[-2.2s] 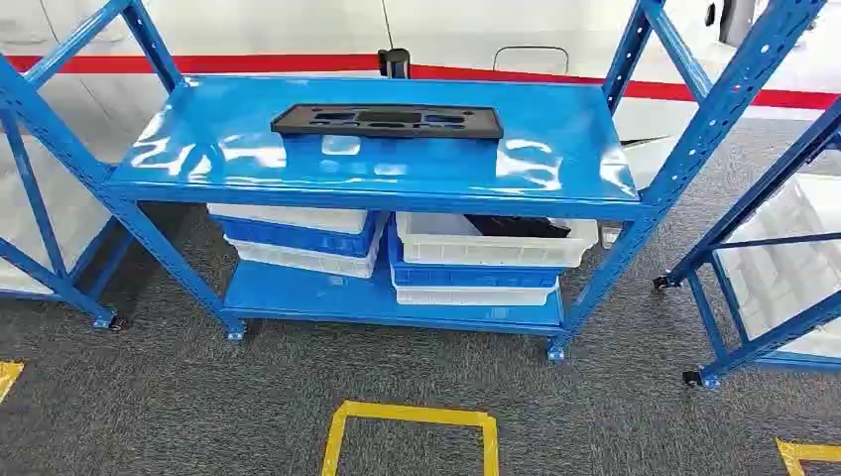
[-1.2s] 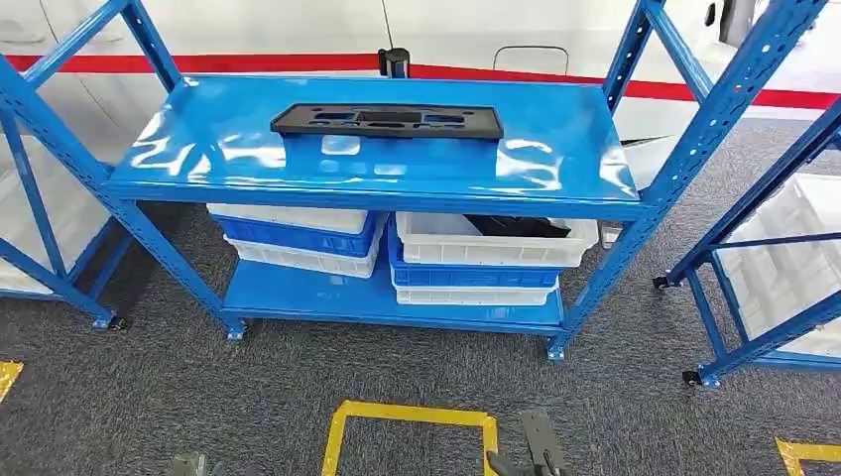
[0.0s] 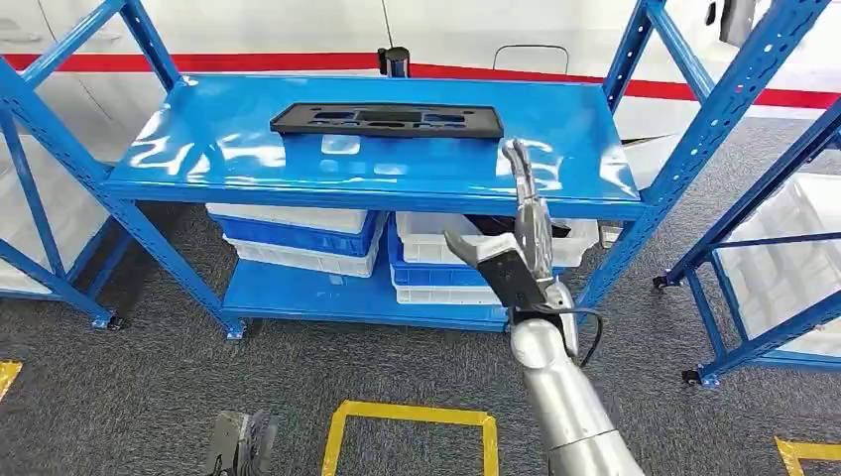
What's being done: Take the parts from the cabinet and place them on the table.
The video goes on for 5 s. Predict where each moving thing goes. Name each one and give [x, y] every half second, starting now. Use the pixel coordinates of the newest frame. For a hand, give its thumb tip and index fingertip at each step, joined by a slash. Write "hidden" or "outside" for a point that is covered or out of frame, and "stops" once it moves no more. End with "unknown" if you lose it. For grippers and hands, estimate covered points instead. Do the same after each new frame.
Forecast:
black plastic license plate bracket: [388, 121] [388, 121] [388, 121] [388, 121] [388, 121] [381, 121] [373, 124] [380, 131] [384, 144] [407, 160] [411, 174]
right robot hand: [445, 231]/[506, 145] [374, 135]/[434, 5] [327, 112]/[391, 0] [337, 113]/[391, 0] [349, 116]/[393, 0] [364, 118]/[403, 2] [367, 121]/[405, 5] [368, 123]/[405, 9] [373, 128]/[409, 15] [381, 135]/[416, 23] [388, 143]/[423, 34]
left robot hand: [275, 425]/[259, 412] [268, 427]/[269, 408] [252, 430]/[241, 409] [240, 437]/[219, 412] [237, 440]/[214, 414] [238, 439]/[215, 413] [236, 439]/[213, 414] [237, 439]/[215, 414] [240, 437]/[220, 413] [236, 437]/[214, 410] outside

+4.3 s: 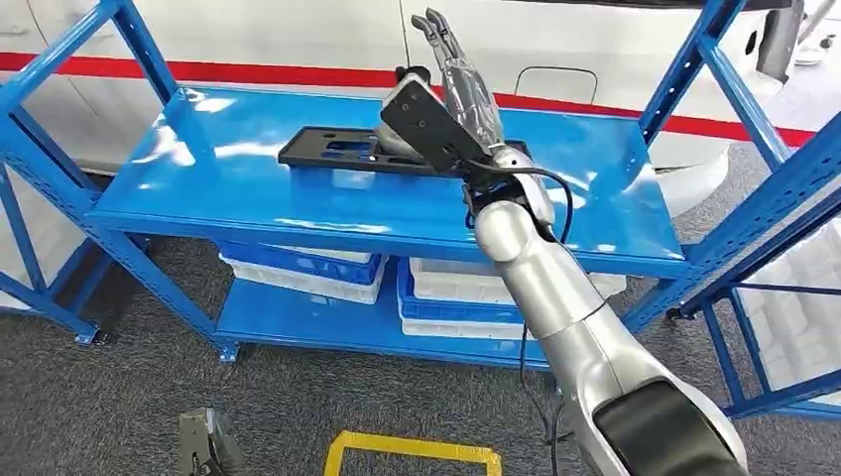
black plastic license plate bracket: [406, 154] [410, 169] [413, 183] [413, 193] [410, 193] [410, 193] [410, 193] [410, 193] [410, 193] [405, 191] [394, 187]
right robot hand: [378, 131]/[413, 18] [385, 140]/[420, 30] [392, 148]/[428, 41] [392, 163]/[423, 59] [344, 259]/[323, 170] [332, 286]/[302, 210] [366, 257]/[338, 196] [416, 239]/[396, 186] [461, 226]/[446, 179] [474, 221]/[459, 187] [466, 221]/[451, 190]

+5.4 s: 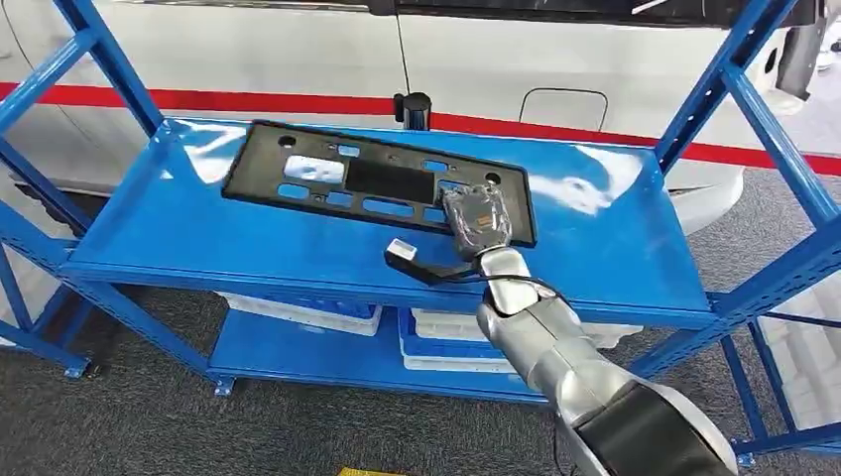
black plastic license plate bracket: [385, 183] [328, 118] [305, 84] [302, 87] [310, 92] [347, 96] [397, 104] [437, 140] [452, 177] [518, 188] [598, 194]
right robot hand: [460, 221]/[444, 192] [431, 178]/[411, 143] [420, 145]/[399, 108] [419, 146]/[398, 109] [424, 150]/[403, 113] [456, 154]/[439, 120] [497, 171]/[485, 137] [522, 212]/[514, 179] [527, 248]/[525, 216] [545, 269]/[558, 243] [567, 286]/[597, 267]

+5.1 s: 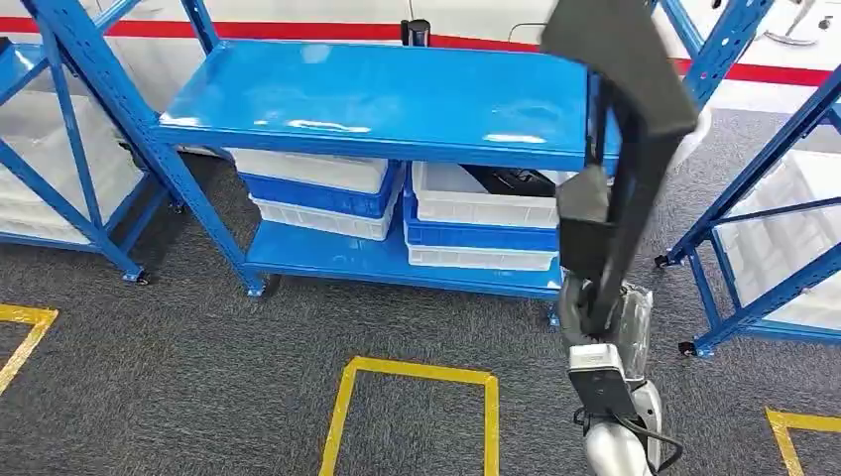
black plastic license plate bracket: [614, 195] [621, 198] [625, 201] [614, 201] [597, 192] [591, 193] [586, 195] [572, 229] [558, 263] [544, 297] [565, 401]
right robot hand: [572, 289]/[605, 272] [571, 293]/[607, 279] [571, 296]/[610, 284] [571, 294]/[609, 282] [566, 283]/[603, 270] [564, 287]/[600, 274] [562, 291]/[598, 277] [564, 320]/[594, 306] [566, 350]/[590, 334] [568, 380]/[586, 362] outside
human hand: outside outside outside outside outside outside outside outside outside [71, 195]/[89, 191] [119, 167]/[136, 167]

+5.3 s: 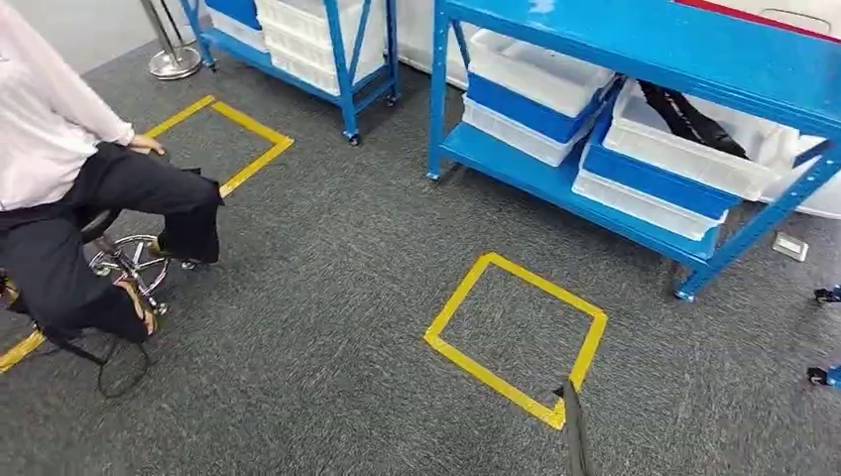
black plastic license plate bracket: [578, 463] [568, 423] [572, 391] [571, 252] [546, 180] [578, 178] [602, 178] [608, 163] [592, 149] [599, 137] [591, 133]
right robot hand: outside outside [566, 468]/[590, 457] [549, 336]/[580, 326] [565, 272]/[586, 232] [611, 263]/[627, 200] [632, 260]/[650, 197] [633, 252]/[652, 190] [622, 240]/[639, 177] [621, 234]/[639, 171] [618, 230]/[634, 168]
human hand: [149, 151]/[164, 153] [198, 136]/[212, 139] [260, 115]/[273, 119] [319, 104]/[331, 110] outside outside outside [564, 114]/[577, 122] outside [690, 159]/[700, 172] [752, 194]/[761, 207]

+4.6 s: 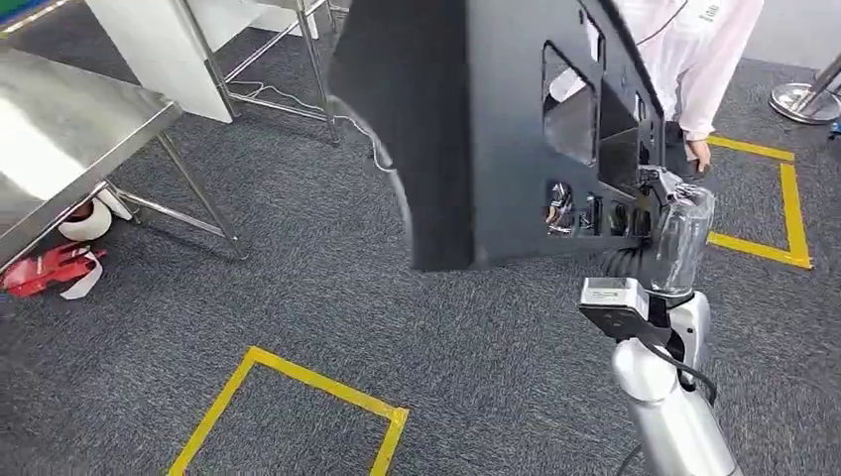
black plastic license plate bracket: [602, 134] [589, 133] [583, 131] [573, 140] [594, 135] [601, 147] [602, 156] [604, 153] [607, 150] [613, 150] [621, 153]
right robot hand: [622, 233]/[640, 170] [617, 229]/[633, 167] [614, 226]/[627, 166] [611, 232]/[622, 172] [622, 230]/[635, 169] [627, 242]/[641, 183] [629, 250]/[643, 193] [631, 248]/[645, 191] [634, 246]/[646, 188] [639, 247]/[650, 190] [645, 252]/[657, 195]
human hand: [690, 159]/[700, 172] [767, 202]/[776, 216] [829, 237]/[836, 251] outside outside outside outside outside outside outside outside

